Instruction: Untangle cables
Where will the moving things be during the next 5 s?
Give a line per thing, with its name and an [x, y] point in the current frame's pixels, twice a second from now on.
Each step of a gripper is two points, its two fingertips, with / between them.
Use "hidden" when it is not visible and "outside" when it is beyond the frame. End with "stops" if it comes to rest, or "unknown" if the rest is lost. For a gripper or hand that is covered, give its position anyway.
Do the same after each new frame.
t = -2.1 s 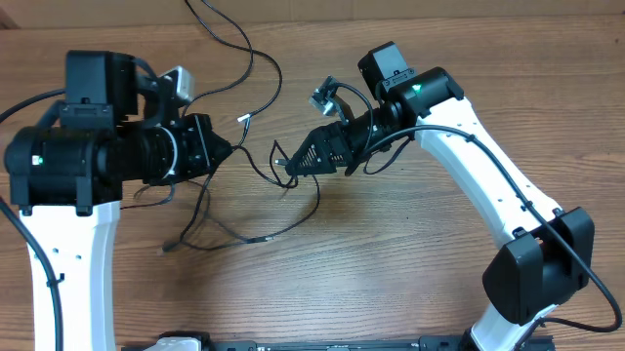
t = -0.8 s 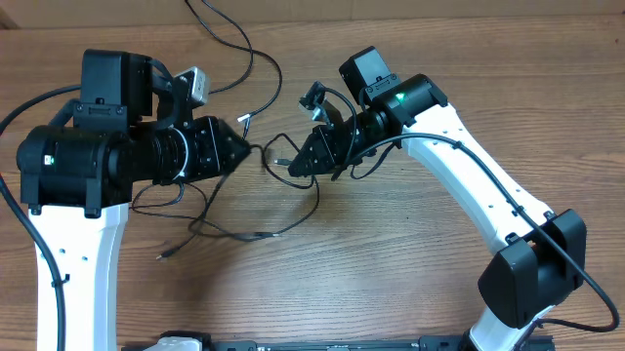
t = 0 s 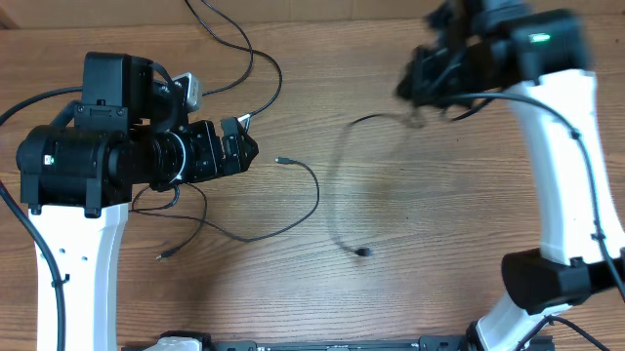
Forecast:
short black USB cable: [373, 156] [505, 122] [574, 183] [590, 205] [581, 206] [570, 192] [543, 183] [546, 183] [547, 183] [547, 183] [544, 176]
robot's right gripper: [411, 90]/[411, 90] [593, 51]/[593, 51] outside outside outside [560, 148]/[576, 168] [529, 148]/[563, 186] [581, 164]/[607, 210] [557, 197]/[577, 240] [554, 213]/[574, 256] [555, 220]/[566, 247]

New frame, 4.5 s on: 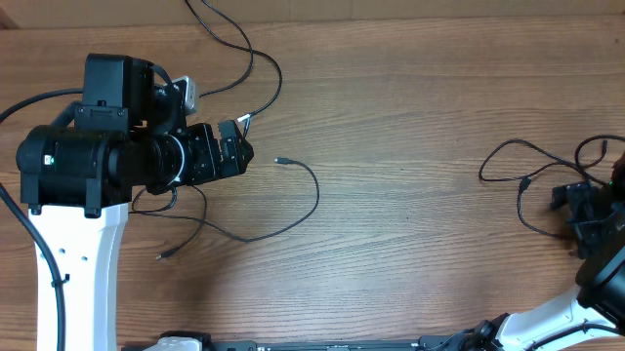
short black USB cable: [547, 183] [544, 177] [541, 170] [526, 150] [506, 109] [504, 88] [502, 98] [502, 98] [501, 97] [496, 87] [488, 72]
robot's right gripper: [555, 211]/[575, 254] [556, 220]/[567, 247] [556, 221]/[560, 234] [539, 197]/[539, 197] [525, 130]/[525, 130] [540, 76]/[563, 115] [477, 102]/[509, 130] [450, 93]/[475, 116] [454, 92]/[467, 104] [470, 55]/[470, 55] [460, 63]/[491, 86]

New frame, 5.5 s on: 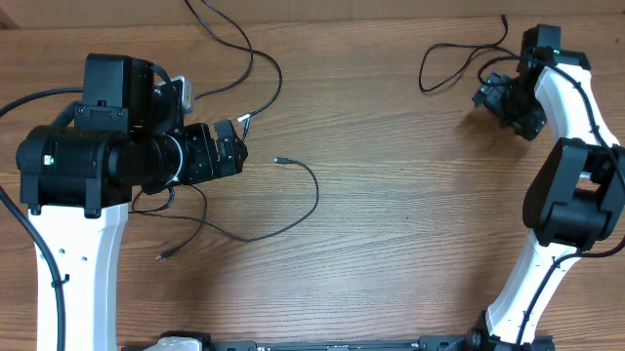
short black USB cable: [488, 72] [488, 72] [488, 72] [488, 72] [489, 71] [495, 67] [495, 67] [495, 67] [494, 70] [495, 78] [526, 78]
robot's right gripper: [481, 107]/[518, 131] [513, 107]/[546, 132] [511, 113]/[534, 134] [515, 117]/[527, 129] [530, 114]/[530, 114] [589, 25]/[619, 48] [495, 50]/[524, 73] [443, 78]/[469, 92] [453, 94]/[453, 94] [479, 118]/[479, 118] [529, 114]/[529, 114]

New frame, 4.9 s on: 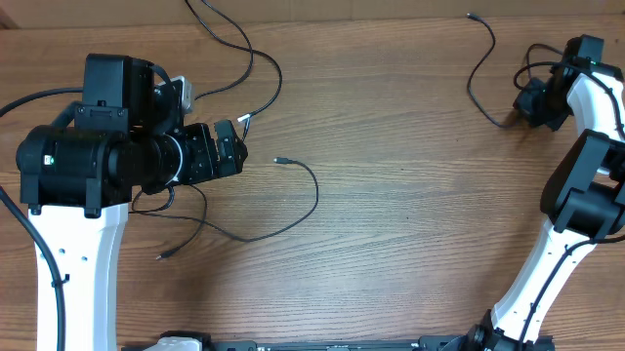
short black USB cable: [522, 78] [531, 77] [507, 73] [502, 70] [502, 70] [502, 70] [502, 70] [501, 69] stops
robot's right gripper: [523, 114]/[523, 114] [533, 110]/[534, 110] [474, 100]/[476, 101] [479, 83]/[507, 105] [557, 72]/[584, 105] [555, 87]/[577, 118] [555, 93]/[571, 116] [554, 99]/[560, 108] [553, 88]/[553, 88] [564, 73]/[569, 83] [487, 75]/[514, 105]

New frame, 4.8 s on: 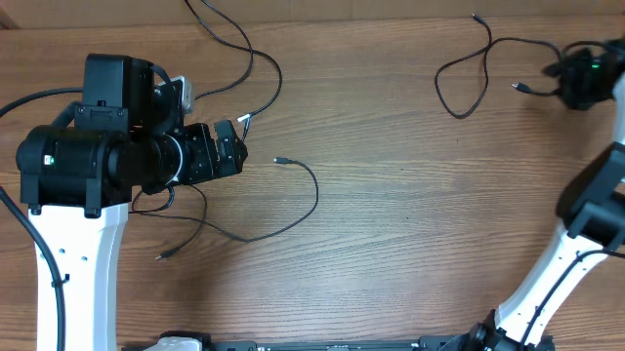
robot's right gripper: [536, 72]/[549, 93] [456, 87]/[488, 110] [456, 94]/[469, 104] [463, 72]/[463, 72] [462, 61]/[473, 72] [465, 80]/[495, 107] [503, 64]/[536, 96] [463, 90]/[503, 117] [376, 123]/[423, 129] [322, 166]/[367, 162] [323, 187]/[369, 189]

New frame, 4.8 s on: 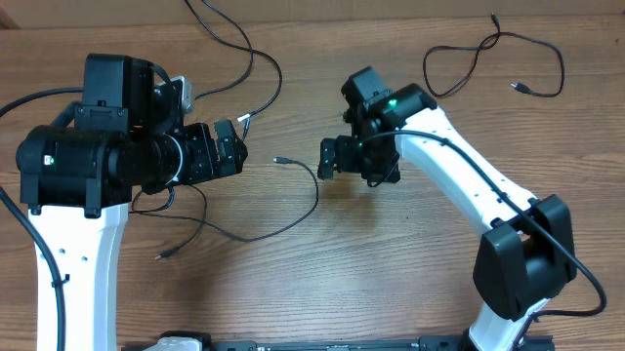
thin black looped cable: [219, 209] [219, 209] [219, 209] [219, 209] [219, 209] [219, 209] [219, 209] [225, 209] [231, 209] [256, 205] [355, 183]
robot's left gripper: [190, 167]/[245, 151] [190, 167]/[245, 151] [190, 167]/[245, 151] [190, 162]/[245, 147] [154, 193]/[212, 167] [144, 209]/[200, 182] [147, 216]/[202, 190] stops
robot's right gripper: [323, 178]/[368, 180] [315, 194]/[361, 194] [289, 178]/[334, 177] [283, 183]/[327, 182] [296, 183]/[338, 189] [304, 199]/[341, 202] [307, 206]/[331, 209] [309, 203]/[331, 206] [320, 207]/[329, 208] [360, 204]/[360, 204] [469, 155]/[469, 155]

